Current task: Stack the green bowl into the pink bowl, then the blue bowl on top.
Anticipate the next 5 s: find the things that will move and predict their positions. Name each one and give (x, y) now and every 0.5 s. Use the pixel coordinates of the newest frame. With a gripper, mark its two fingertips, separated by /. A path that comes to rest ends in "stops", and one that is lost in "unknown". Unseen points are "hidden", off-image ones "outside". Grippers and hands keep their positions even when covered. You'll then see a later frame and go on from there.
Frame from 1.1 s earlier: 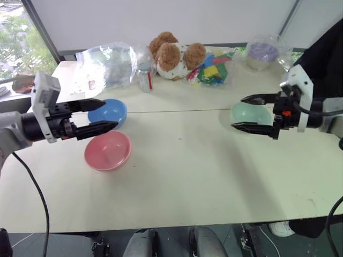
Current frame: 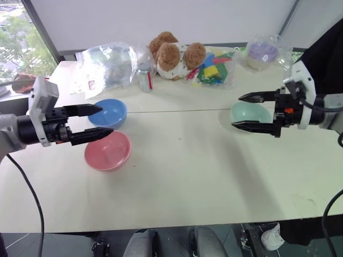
pink bowl: (108, 151) (108, 151) (109, 150) (121, 144) (174, 130) (184, 135) (182, 137) (179, 135) stops
green bowl: (251, 117) (251, 117) (251, 117) (251, 117) (255, 118) (256, 118) (254, 117) (250, 117) (241, 115) (205, 114) (188, 127)
left gripper: (103, 109)/(114, 130) (102, 137)/(105, 163) (104, 156)/(105, 177) (117, 154)/(122, 162) (165, 140)/(169, 149) (183, 143)/(174, 159) (182, 108)/(175, 135) (129, 106)/(131, 131) (112, 111)/(117, 135) (105, 105)/(113, 128) (104, 109)/(113, 131)
right gripper: (238, 99)/(231, 124) (230, 95)/(229, 122) (230, 96)/(231, 124) (236, 102)/(236, 131) (249, 110)/(245, 139) (253, 111)/(247, 140) (247, 112)/(241, 139) (242, 113)/(232, 131) (237, 121)/(232, 134) (210, 121)/(204, 135) (184, 126)/(189, 149)

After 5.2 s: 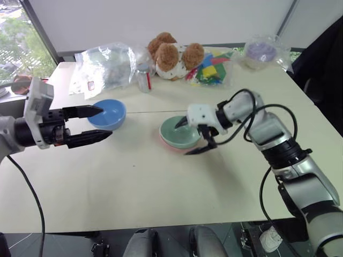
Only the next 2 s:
blue bowl: (107, 115) (108, 115) (108, 115) (147, 105) (183, 109)
left gripper: (104, 110)/(113, 132) (103, 113)/(112, 135) (105, 119)/(111, 138) (140, 112)/(146, 126) (171, 115)/(177, 128)
right gripper: (174, 127)/(183, 154) (197, 103)/(197, 131) (221, 92)/(215, 120) (237, 106)/(230, 133) (251, 114)/(241, 140)

